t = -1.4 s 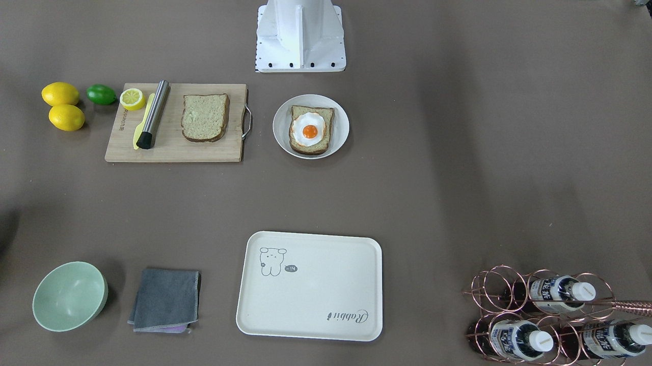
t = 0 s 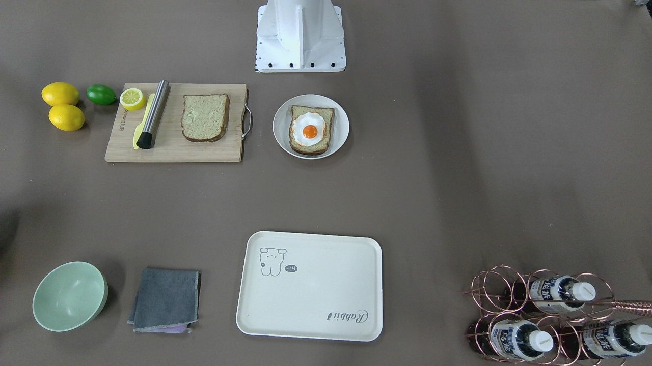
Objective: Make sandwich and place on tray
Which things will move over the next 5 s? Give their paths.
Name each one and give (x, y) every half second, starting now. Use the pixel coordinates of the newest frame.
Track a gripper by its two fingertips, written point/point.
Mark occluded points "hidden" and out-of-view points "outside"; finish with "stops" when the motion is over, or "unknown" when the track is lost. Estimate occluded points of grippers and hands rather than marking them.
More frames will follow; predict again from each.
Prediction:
robot's right gripper: outside outside outside (53, 139)/(16, 143) (129, 131)/(97, 132) (179, 121)/(148, 122) (190, 118)/(161, 119) (193, 116)/(165, 117) (197, 117)/(170, 118) (194, 119)/(176, 119) (195, 118)/(181, 119)

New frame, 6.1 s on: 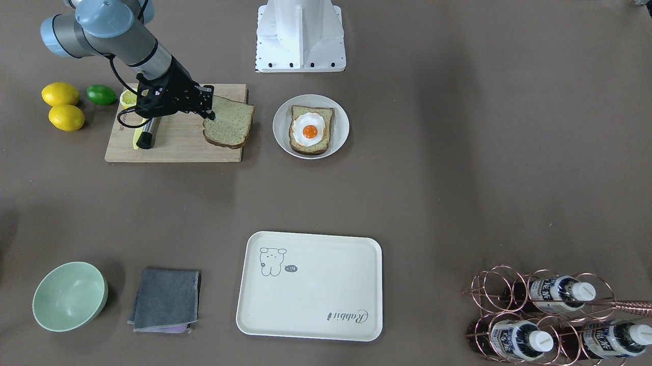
plain bread slice: (228, 122) (265, 118) (291, 118) (311, 119) stops
robot's left gripper: outside outside outside outside outside outside outside (642, 98)/(606, 92) (552, 113)/(517, 109) (448, 118)/(413, 115) (379, 108)/(347, 106)
robot's right gripper: (212, 118)/(209, 119) (250, 114)/(248, 115) (285, 112)/(283, 112) (296, 117)/(295, 117) (296, 120)/(294, 120) (303, 120)/(287, 123) (305, 117)/(274, 122) (278, 124)/(245, 125) (230, 131)/(196, 133) (173, 132)/(138, 136) (113, 131)/(77, 136)

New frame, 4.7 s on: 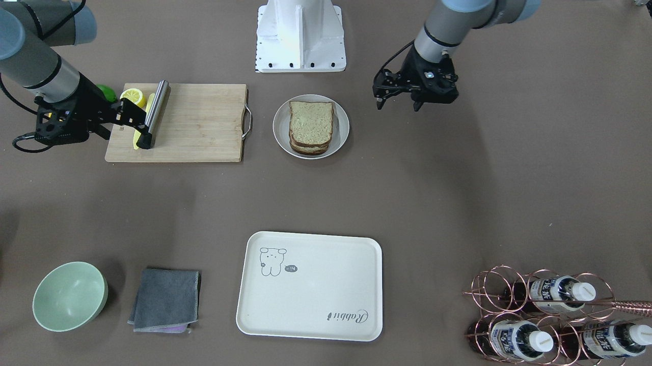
plain bread slice: (311, 123) (311, 123) (311, 123) (311, 123) (311, 123) (310, 129) (308, 136) (307, 144) (305, 190) (303, 236) (303, 268)
round white plate: (311, 126) (311, 126) (311, 126) (311, 126) (311, 126) (310, 132) (309, 139) (309, 147) (308, 192) (307, 237) (308, 268)
bread slice with fried egg: (311, 130) (311, 130) (311, 130) (311, 130) (311, 130) (310, 136) (309, 143) (309, 151) (308, 196) (307, 241) (308, 271)
robot's left gripper: (413, 113)/(379, 110) (371, 113)/(339, 111) (364, 126)/(336, 122) (357, 130)/(339, 127) (352, 131)/(340, 129) (345, 130)/(344, 130) (341, 128)/(340, 128) (346, 147)/(345, 146) (348, 194)/(347, 194) (348, 237)/(347, 237) (350, 264)/(349, 264)
robot's right gripper: (147, 133)/(112, 136) (95, 128)/(58, 133) (83, 122)/(45, 128) (82, 120)/(44, 126) (82, 117)/(44, 124) (82, 115)/(44, 122) stops

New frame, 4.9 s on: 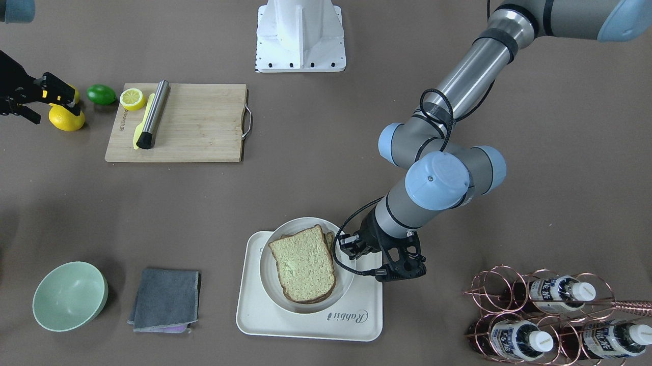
plain bread slice: (303, 264) (305, 279) (306, 283) stops
round white plate: (308, 264) (310, 279) (311, 283) stops
bread slice with fried egg: (308, 267) (310, 282) (310, 286) stops
robot's left gripper: (350, 258)/(349, 258) (352, 274)/(351, 274) (354, 280)/(353, 280) (356, 280)/(346, 280) (368, 275)/(342, 277) (401, 237)/(377, 238) (471, 204)/(444, 202) (578, 177)/(545, 170) outside/(645, 138) outside outside
robot's right gripper: (78, 113)/(41, 120) (78, 113)/(41, 120) (80, 113)/(42, 120) (80, 113)/(42, 120) (80, 113)/(42, 120) (72, 116)/(34, 122) (48, 121)/(8, 128) outside outside outside outside

